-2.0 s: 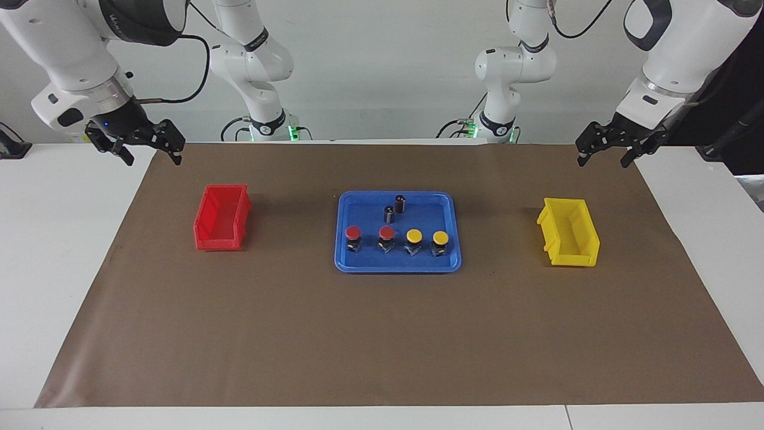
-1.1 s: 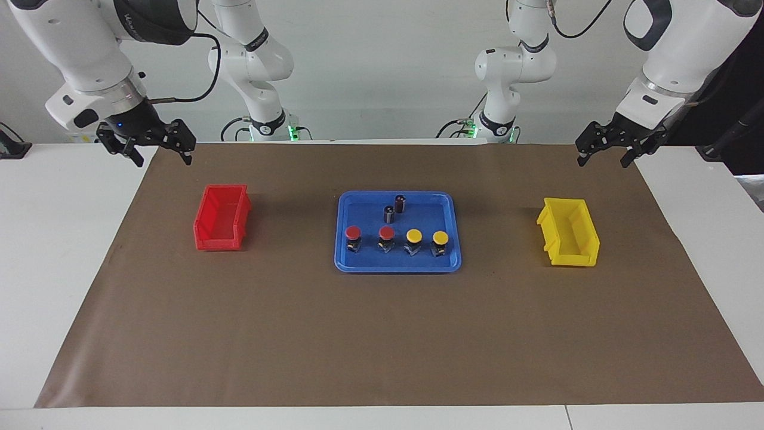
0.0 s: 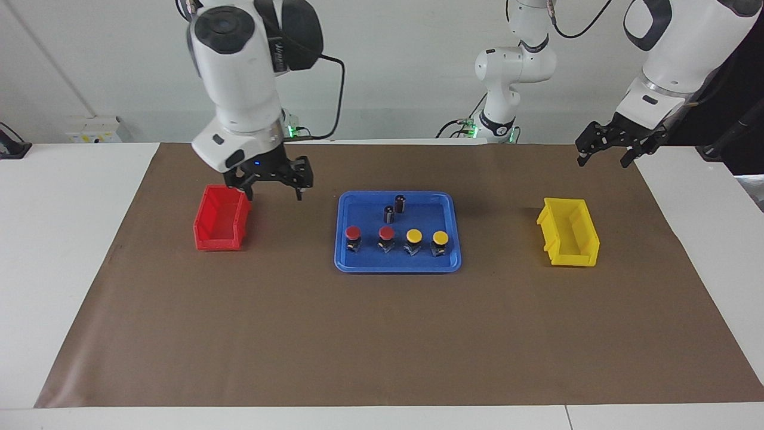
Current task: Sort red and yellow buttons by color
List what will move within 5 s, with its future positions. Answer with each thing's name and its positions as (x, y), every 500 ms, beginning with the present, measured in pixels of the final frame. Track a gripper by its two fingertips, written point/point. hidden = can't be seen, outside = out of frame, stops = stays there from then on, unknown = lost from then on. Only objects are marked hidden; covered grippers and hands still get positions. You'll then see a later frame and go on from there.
red button: (353, 239) (353, 239) (353, 239) (353, 239) (351, 238) (318, 228) (226, 192) (216, 196) (218, 201) (223, 204) (224, 205)
yellow button: (439, 244) (439, 244) (439, 244) (439, 244) (439, 244) (439, 244) (441, 243) (447, 232) (490, 220) (563, 223) (578, 219)
robot's left gripper: (584, 163)/(624, 164) (584, 163)/(624, 164) (580, 160)/(619, 161) (525, 184)/(561, 181) (450, 230)/(482, 226) (430, 240)/(456, 235) (433, 240)/(452, 237) (437, 237)/(450, 234) (486, 214)/(500, 211) (574, 216)/(589, 215) (579, 212)/(594, 212)
robot's right gripper: (251, 197)/(296, 197) (326, 239)/(365, 237) (337, 237)/(369, 236) (342, 237)/(368, 235) (347, 237)/(361, 237) (308, 225)/(324, 224) (217, 190)/(233, 187) (203, 193)/(218, 190) (211, 200)/(225, 197) (217, 204)/(230, 201) (214, 204)/(233, 200)

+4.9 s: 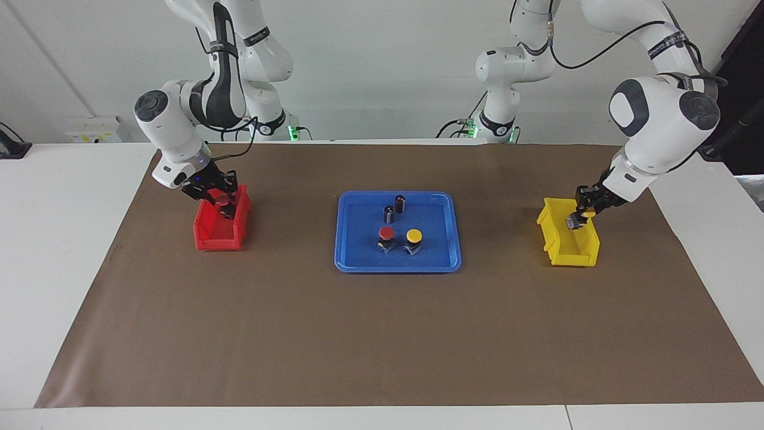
red button: (387, 239) (387, 239) (387, 239) (387, 239) (387, 239) (387, 239) (380, 239) (362, 238) (298, 223) (223, 211) (217, 221)
robot's left gripper: (581, 213)/(595, 212) (571, 216)/(585, 216) (564, 218)/(578, 218) (564, 219)/(577, 218) (563, 219)/(578, 219) (568, 218)/(585, 218) (552, 206)/(585, 205) (463, 203)/(496, 198) (416, 229)/(447, 222) (400, 239)/(428, 231) (404, 240)/(424, 235)
robot's right gripper: (214, 204)/(233, 200) (205, 201)/(227, 195) (241, 195)/(267, 190) (323, 219)/(354, 216) (373, 238)/(401, 237) (375, 240)/(401, 240) (374, 238)/(397, 238) (377, 239)/(391, 238) (291, 221)/(308, 219) (195, 209)/(212, 206) (204, 219)/(219, 216)

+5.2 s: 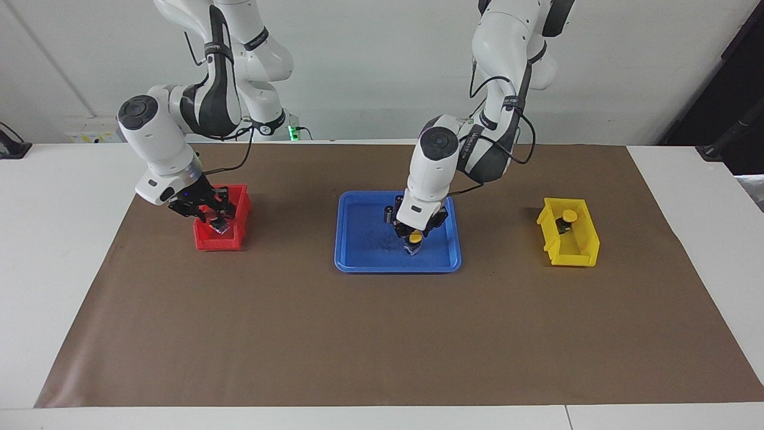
yellow button: (413, 242) (424, 236) (532, 226) (578, 237) (581, 242) (577, 244) stops
robot's left gripper: (405, 240)/(423, 236) (418, 233)/(431, 229) (538, 221)/(553, 218) (583, 232)/(597, 231) (584, 237)/(598, 236) (574, 239)/(588, 238) (572, 240)/(586, 240) (570, 241)/(586, 240) (573, 240)/(596, 240) (582, 216)/(618, 217) (587, 175)/(627, 177)
robot's right gripper: (205, 221)/(221, 218) (210, 222)/(225, 219) (213, 223)/(228, 220) (208, 222)/(229, 217) (189, 210)/(215, 204) (156, 180)/(199, 173) (136, 162)/(182, 157) stops

